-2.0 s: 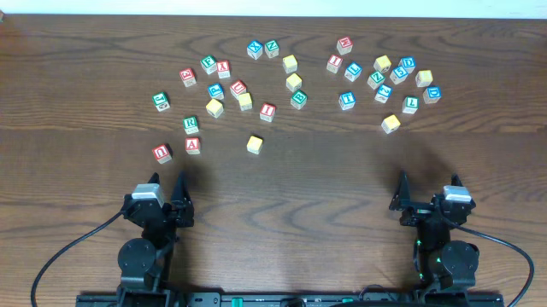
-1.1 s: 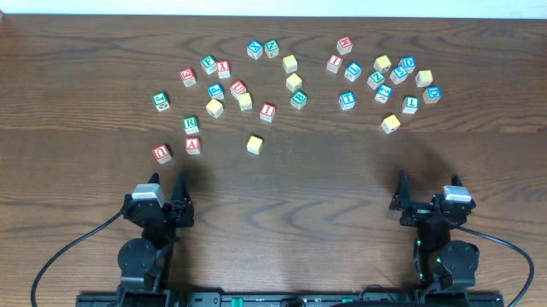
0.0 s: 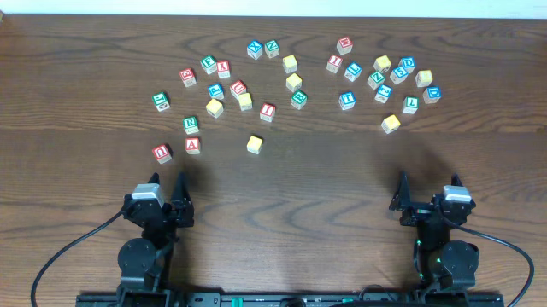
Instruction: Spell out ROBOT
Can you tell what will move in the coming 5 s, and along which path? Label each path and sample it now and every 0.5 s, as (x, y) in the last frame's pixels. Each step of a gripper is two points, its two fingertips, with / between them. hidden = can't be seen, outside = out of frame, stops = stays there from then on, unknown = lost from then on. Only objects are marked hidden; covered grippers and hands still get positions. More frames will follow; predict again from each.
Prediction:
robot's left gripper: (158, 174)/(180, 173) (160, 174)/(181, 173) (156, 145)/(179, 143) (165, 113)/(188, 111) (164, 123)/(188, 121) (168, 108)/(191, 106) (169, 113)/(191, 110) (173, 121)/(194, 118) (176, 127)/(196, 124) (181, 125)/(191, 123) (171, 126)/(201, 122)

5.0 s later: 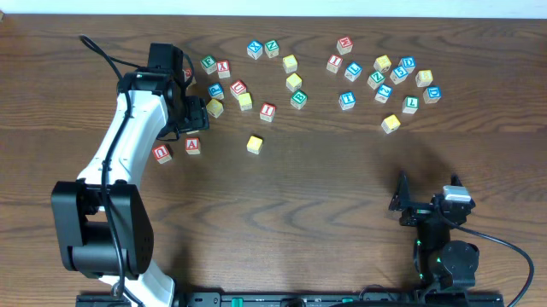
robot's left gripper: (171, 126)/(201, 122) (174, 124)/(198, 120) (174, 118)/(199, 115) (179, 127)/(203, 123) (178, 124)/(202, 120) (167, 124)/(190, 119) (172, 127)/(195, 122) (183, 134)/(205, 131) (182, 131)/(205, 128) stops

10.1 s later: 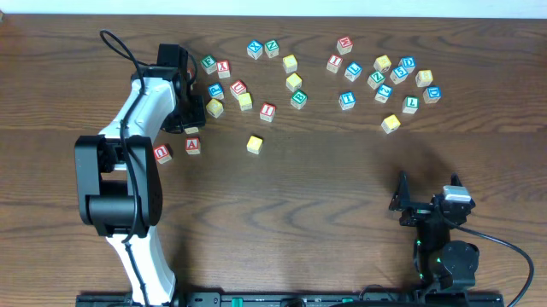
robot's left gripper: (181, 123)/(197, 121) (181, 124)/(197, 122) (181, 123)/(197, 121) (182, 125)/(196, 123) (183, 125)/(195, 124) (183, 125)/(194, 124) (182, 121)/(193, 120) (169, 95)/(180, 94) (188, 110)/(199, 109) (212, 166)/(223, 165) (224, 184)/(234, 184)

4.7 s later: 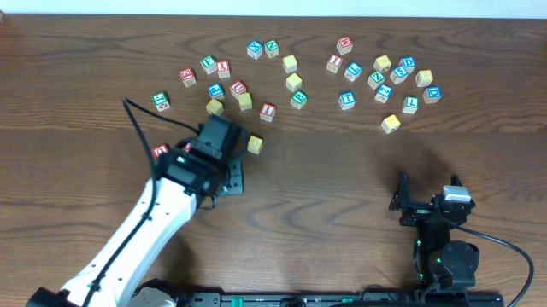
robot's left gripper: (221, 179)/(231, 178) (226, 182)/(235, 182) (230, 184)/(240, 183) (223, 180)/(232, 179) (224, 180)/(233, 179) (225, 179)/(235, 179) (223, 180)/(237, 179) (221, 180)/(239, 179) (221, 177)/(240, 177) (223, 152)/(247, 154) (220, 132)/(245, 139)

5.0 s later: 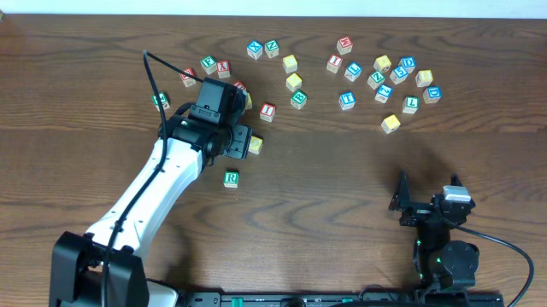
robot's left gripper: (220, 132)/(245, 139) (226, 124)/(251, 133) (230, 124)/(255, 134) (241, 130)/(265, 141) (241, 135)/(264, 146) (242, 135)/(265, 146) (244, 136)/(266, 146) (244, 137)/(266, 147) (244, 144)/(265, 152) stops

